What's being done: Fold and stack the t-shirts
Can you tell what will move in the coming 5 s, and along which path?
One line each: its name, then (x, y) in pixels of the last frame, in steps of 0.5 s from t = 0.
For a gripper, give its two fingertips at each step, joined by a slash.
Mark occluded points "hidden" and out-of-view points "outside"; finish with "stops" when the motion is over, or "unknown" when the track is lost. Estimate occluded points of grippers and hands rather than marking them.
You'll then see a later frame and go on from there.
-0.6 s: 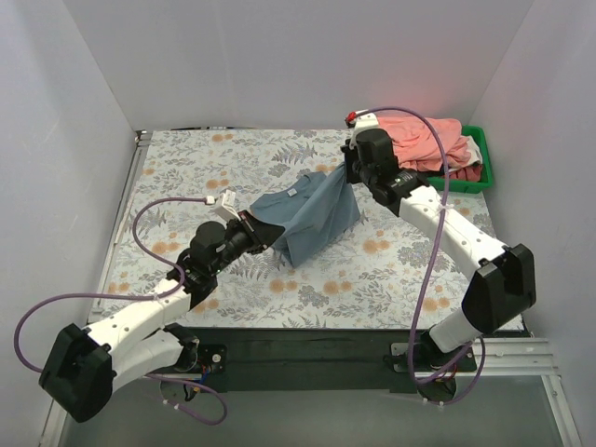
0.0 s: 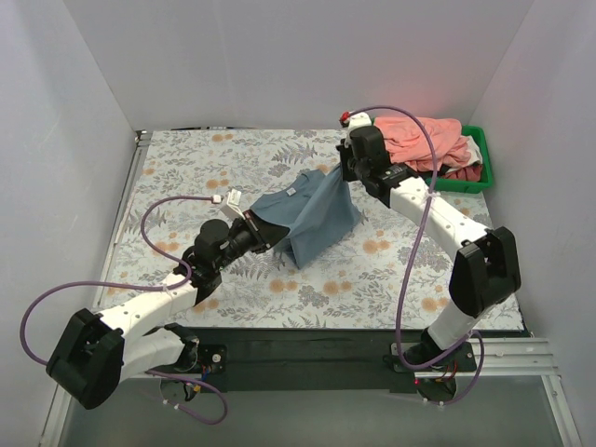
blue-gray t-shirt: (310, 214) (311, 216) (311, 217) (312, 216) (312, 213) (310, 206) (306, 201) stops
robot's left gripper: (289, 229)/(290, 229) (310, 252)/(311, 252) (311, 257)/(313, 257) (304, 248)/(305, 248) (289, 235)/(290, 235) (275, 220)/(276, 219) (268, 209)/(269, 208) (252, 214)/(259, 197) (266, 229)/(281, 213) (267, 234)/(284, 217) (273, 226)/(290, 209)
robot's right gripper: (345, 165)/(345, 165) (371, 182)/(371, 182) (376, 189)/(376, 189) (365, 176)/(365, 176) (350, 163)/(350, 163) (332, 147)/(332, 147) (319, 140)/(319, 140) (314, 138)/(340, 132) (315, 168)/(330, 162) (310, 183)/(317, 181) (314, 205)/(319, 204)

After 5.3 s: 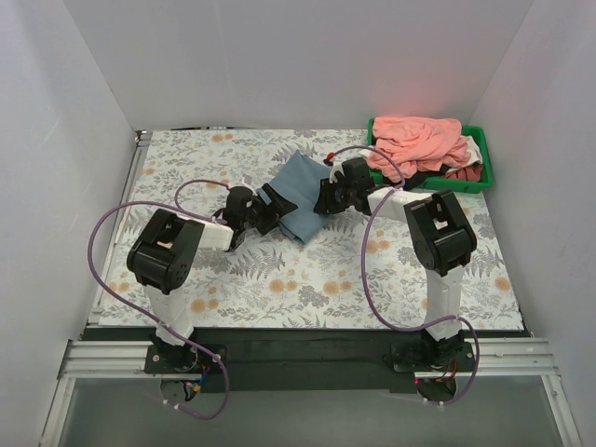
blue-gray t-shirt: (303, 197) (301, 197) (295, 192) (269, 181) (226, 166) (195, 161) (174, 161) (167, 162) stops
robot's left gripper: (281, 222)/(297, 207) (287, 220)/(289, 219) (274, 205)/(277, 205) (236, 188)/(239, 189) (191, 173)/(194, 173) (160, 171)/(163, 171) (140, 174)/(144, 174) (134, 174)/(137, 174) (122, 162)/(151, 161) (160, 145)/(191, 139) (233, 198)/(262, 195)
robot's right gripper: (314, 210)/(318, 209) (316, 211)/(320, 210) (331, 178)/(346, 173) (359, 175)/(376, 171) (362, 175)/(378, 172) (359, 179)/(376, 175) (357, 181)/(374, 177) (356, 181)/(372, 178) (356, 179)/(373, 175) (357, 179)/(374, 175) (361, 180)/(378, 175)

